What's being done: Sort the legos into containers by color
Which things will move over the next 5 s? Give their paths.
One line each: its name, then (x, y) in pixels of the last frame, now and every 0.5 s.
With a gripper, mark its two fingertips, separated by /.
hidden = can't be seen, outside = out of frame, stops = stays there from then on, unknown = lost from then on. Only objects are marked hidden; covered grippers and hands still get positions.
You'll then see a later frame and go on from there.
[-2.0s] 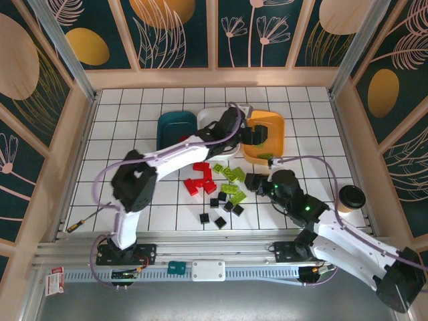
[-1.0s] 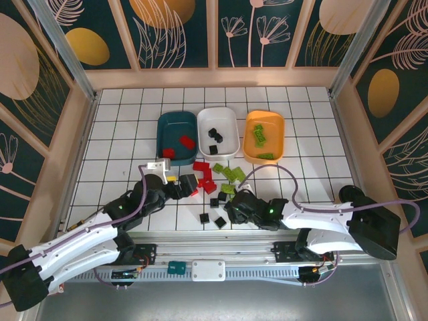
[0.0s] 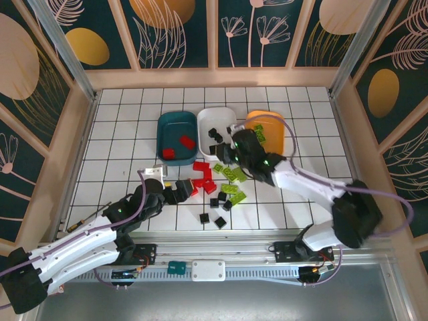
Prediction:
black lego brick: (220, 153) (214, 144) (212, 140) (213, 140) (213, 140) (213, 140) hidden hidden hidden hidden (213, 140)
black lego brick: (205, 218) (205, 218) hidden hidden hidden (210, 155) (223, 144) (228, 144) stops
black lego brick: (220, 223) (220, 223) (220, 223) (220, 223) (220, 223) (220, 223) (220, 223) (220, 223) (219, 209) (217, 186) (215, 161)
robot's left gripper: (171, 184)/(189, 182) (177, 193)/(194, 193) (194, 206)/(210, 210) (198, 211)/(209, 215) (196, 211)/(202, 213) (200, 160)/(206, 160) (213, 136)/(223, 135) (204, 131)/(223, 130) (174, 161)/(194, 158) (163, 173)/(182, 169) (166, 180)/(184, 177)
robot's right gripper: (219, 149)/(225, 148) (204, 139)/(215, 138) (216, 146)/(227, 145) (232, 155)/(244, 155) (240, 159)/(252, 159) (244, 170)/(255, 170) (238, 187)/(250, 186) (224, 219)/(236, 214) (213, 223)/(224, 216) (212, 220)/(217, 217) (215, 148)/(221, 147)

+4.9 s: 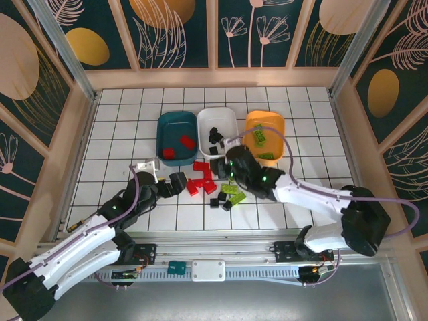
black lego brick: (215, 167) (216, 142) hidden (228, 151) stops
black lego brick: (214, 203) (214, 203) (214, 203) hidden hidden (215, 172) (223, 142) hidden (230, 141) stops
robot's left gripper: (164, 179)/(183, 175) (179, 193)/(197, 193) (200, 199)/(216, 202) (205, 198)/(219, 201) (208, 200)/(215, 202) (201, 160)/(208, 161) (220, 142)/(228, 142) (218, 136)/(236, 136) (188, 153)/(208, 152) (169, 172)/(188, 169) (167, 174)/(186, 171)
robot's right gripper: (212, 162)/(219, 160) (213, 139)/(222, 139) (217, 142)/(229, 142) (230, 150)/(242, 150) (235, 156)/(248, 156) (241, 166)/(254, 166) (239, 181)/(251, 180) (232, 195)/(244, 193) (218, 198)/(231, 193) (215, 196)/(225, 191) (212, 198)/(219, 194)

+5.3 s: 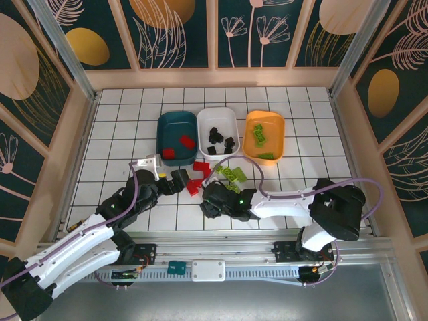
black lego brick: hidden hidden hidden (229, 207) (229, 207) (229, 207) hidden hidden (225, 133) hidden (228, 130)
robot's left gripper: (166, 174)/(185, 171) (165, 174)/(185, 171) (165, 175)/(184, 171) (167, 180)/(187, 177) (188, 191)/(207, 194) (218, 207)/(232, 217) (225, 206)/(233, 213) (227, 192)/(231, 195) (220, 136)/(223, 136) (214, 128)/(229, 127) (197, 139)/(217, 138)
robot's right gripper: (205, 205)/(215, 199) (208, 206)/(217, 199) (207, 184)/(211, 182) (212, 139)/(216, 139) (211, 141)/(223, 139) (235, 156)/(247, 156) (243, 162)/(255, 162) (247, 168)/(258, 168) (244, 176)/(255, 176) (243, 191)/(256, 190) (228, 192)/(245, 189)

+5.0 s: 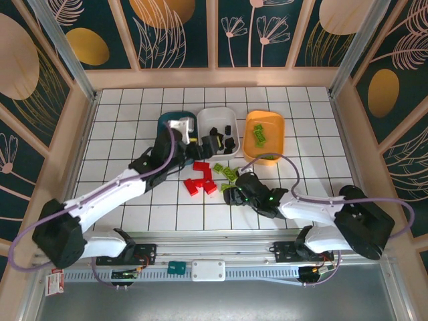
green lego brick: (229, 189) hidden hidden hidden hidden (254, 149) hidden hidden hidden (254, 149) (254, 149)
red lego brick: (191, 187) (191, 187) (191, 187) (191, 187) (191, 187) (191, 187) (191, 187) hidden hidden (178, 170) hidden
robot's left gripper: (197, 140)/(217, 139) (174, 161)/(193, 159) (172, 164)/(191, 161) (169, 164)/(189, 161) (167, 171)/(187, 168) (169, 181)/(187, 178) (176, 193)/(193, 193) (185, 188)/(199, 189) (180, 187)/(186, 187) (169, 154)/(175, 153) (172, 135)/(182, 133)
robot's right gripper: (228, 192)/(244, 189) (217, 186)/(236, 184) (218, 187)/(234, 185) (221, 189)/(233, 186) (246, 149)/(259, 150) (247, 138)/(265, 141) (244, 141)/(263, 143) (247, 146)/(266, 148) (241, 149)/(260, 150) (230, 175)/(248, 172) (216, 195)/(234, 189)

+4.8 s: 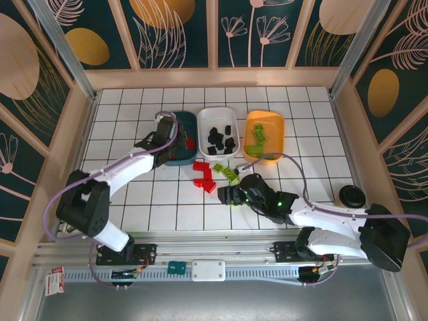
red lego brick: (209, 187) hidden hidden hidden hidden (181, 150) (181, 150) (181, 150) hidden hidden hidden
robot's left gripper: (175, 137)/(180, 136) (170, 130)/(187, 127) (158, 165)/(175, 160) (154, 180)/(171, 174) (154, 183)/(171, 177) (157, 185)/(173, 180) (179, 185)/(195, 185) (184, 180)/(202, 181) (189, 179)/(199, 180) (182, 162)/(191, 162) (171, 141)/(179, 139)
robot's right gripper: (221, 189)/(238, 184) (205, 194)/(223, 185) (203, 191)/(215, 183) (204, 189)/(210, 184) (176, 143)/(184, 140) (174, 142)/(188, 138) (202, 154)/(217, 151) (223, 165)/(238, 163) (229, 166)/(244, 164) (230, 168)/(245, 166) (230, 175)/(245, 173)

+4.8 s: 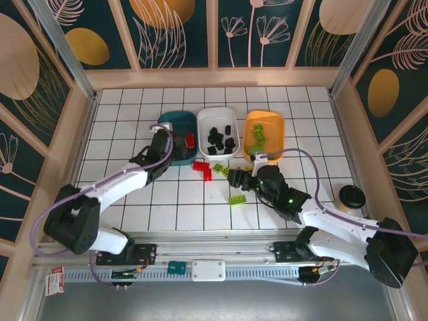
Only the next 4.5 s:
green lego brick: (237, 200) (237, 200) hidden hidden hidden hidden hidden (272, 151) stops
robot's left gripper: (172, 144)/(180, 142) (169, 139)/(182, 136) (163, 141)/(184, 136) (158, 165)/(176, 158) (159, 175)/(176, 169) (159, 174)/(175, 168) (159, 176)/(176, 170) (159, 177)/(176, 171) (159, 179)/(176, 173) (159, 180)/(176, 174)
robot's right gripper: (230, 170)/(245, 168) (233, 185)/(249, 183) (230, 202)/(249, 197) (230, 201)/(245, 197) (239, 172)/(251, 171) (263, 135)/(275, 139) (256, 129)/(273, 133) (234, 159)/(251, 158) (223, 178)/(235, 174) (224, 174)/(235, 170)

